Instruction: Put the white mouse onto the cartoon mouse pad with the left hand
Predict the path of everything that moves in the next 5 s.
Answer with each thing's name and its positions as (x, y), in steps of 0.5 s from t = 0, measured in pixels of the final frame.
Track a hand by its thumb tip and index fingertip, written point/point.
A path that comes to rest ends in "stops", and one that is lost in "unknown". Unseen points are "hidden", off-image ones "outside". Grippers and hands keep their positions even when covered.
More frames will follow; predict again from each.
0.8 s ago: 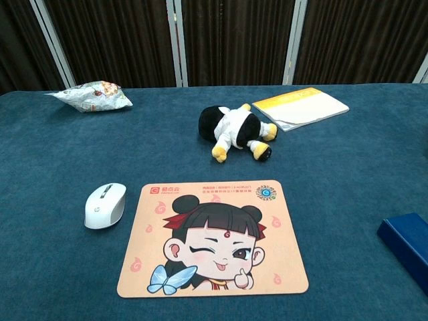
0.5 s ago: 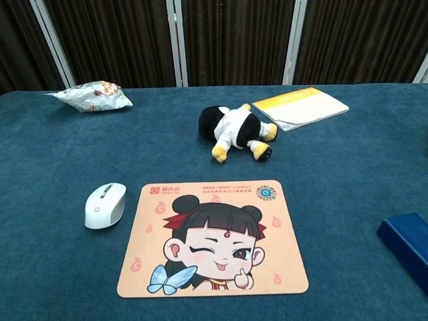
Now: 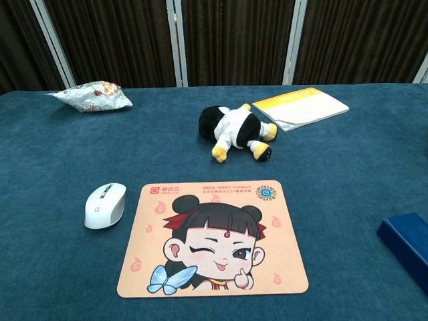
white computer mouse: (105, 206) (105, 206) (105, 206) (105, 206) (105, 206) (105, 206) (105, 206) (101, 208) (108, 201) (146, 192) (178, 209)
left robot hand: outside outside outside (7, 162)/(78, 116) (34, 184)/(92, 158) (66, 202)/(121, 181) (80, 209)/(130, 191) (81, 213)/(122, 195) (88, 206)/(128, 190) (127, 195)/(167, 181) (159, 212)/(199, 198)

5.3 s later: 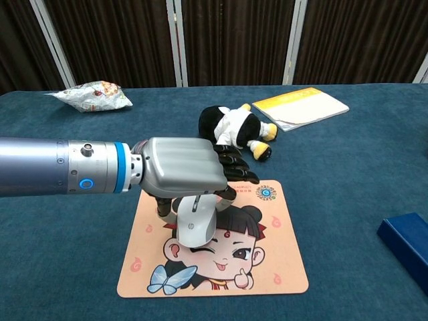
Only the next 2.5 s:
white computer mouse: (197, 220) (211, 227) stops
left robot hand: (178, 221)/(218, 208) (189, 228)/(237, 213) (175, 203)/(249, 169) (96, 148)/(162, 86) (7, 115)/(62, 31) outside

